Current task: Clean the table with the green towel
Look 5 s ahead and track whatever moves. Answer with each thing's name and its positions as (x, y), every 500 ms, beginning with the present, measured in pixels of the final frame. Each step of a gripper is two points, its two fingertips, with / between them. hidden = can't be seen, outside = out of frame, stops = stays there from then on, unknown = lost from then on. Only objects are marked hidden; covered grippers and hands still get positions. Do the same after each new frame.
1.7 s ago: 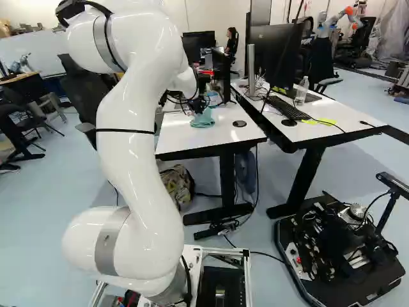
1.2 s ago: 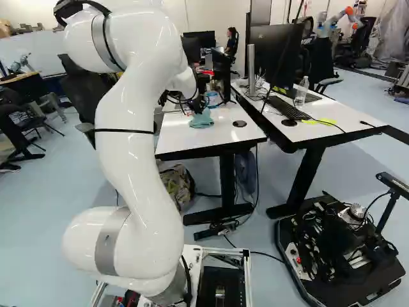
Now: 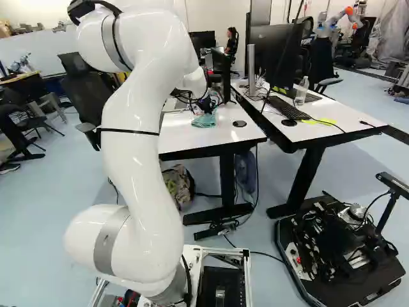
green towel: (205, 120) (203, 120) (199, 120) (195, 120) (190, 121) (188, 124) (187, 125) (192, 121) (198, 117) (202, 115) (204, 115)
robot's right gripper: (210, 118)/(212, 118) (203, 118)/(204, 118) (198, 118)/(199, 118) (195, 116)/(196, 116) (190, 116)/(191, 116) (187, 119)/(189, 119) (187, 120)/(188, 120) (190, 117)/(191, 117) (198, 109)/(199, 109) (207, 107)/(208, 107) (209, 105)/(210, 105)

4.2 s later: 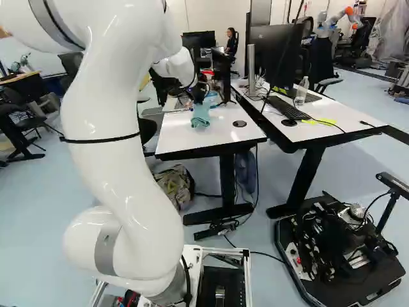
green towel: (201, 115) (203, 115) (204, 115) (206, 115) (206, 118) stops
robot's right gripper: (202, 108)/(203, 108) (208, 106)/(209, 106) (209, 106)/(210, 107) (207, 111)/(209, 111) (208, 114)/(209, 115) (208, 118)/(209, 118) (208, 118)/(209, 118) (208, 119)/(209, 119) (213, 118)/(214, 118) (217, 118)/(218, 118) (212, 118)/(213, 118)

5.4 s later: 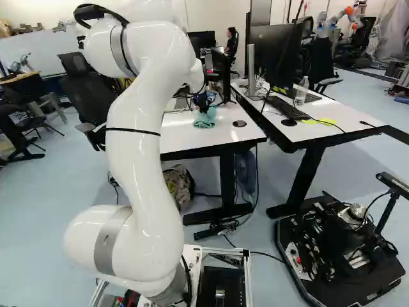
green towel: (206, 118) (200, 119) (195, 119) (192, 119) (188, 119) (181, 120) (177, 122) (176, 125) (177, 128) stops
robot's right gripper: (206, 118)/(207, 118) (198, 118)/(199, 118) (193, 118)/(194, 118) (193, 116)/(194, 117) (188, 114)/(190, 114) (182, 113)/(183, 113) (176, 117)/(178, 117) (173, 116)/(181, 117) (164, 114)/(188, 115) (164, 112)/(188, 113) (170, 111)/(195, 113)

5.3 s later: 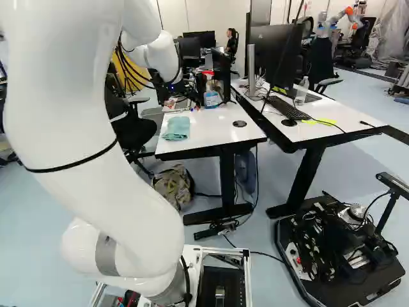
robot's right gripper: (175, 111)/(200, 114) (184, 113)/(209, 116) (193, 114)/(218, 118) (197, 114)/(223, 119) (197, 115)/(223, 120) (197, 118)/(222, 122) (195, 122)/(220, 125) (191, 127)/(217, 130) (187, 132)/(213, 134) (182, 136)/(209, 137) (179, 139)/(206, 139)

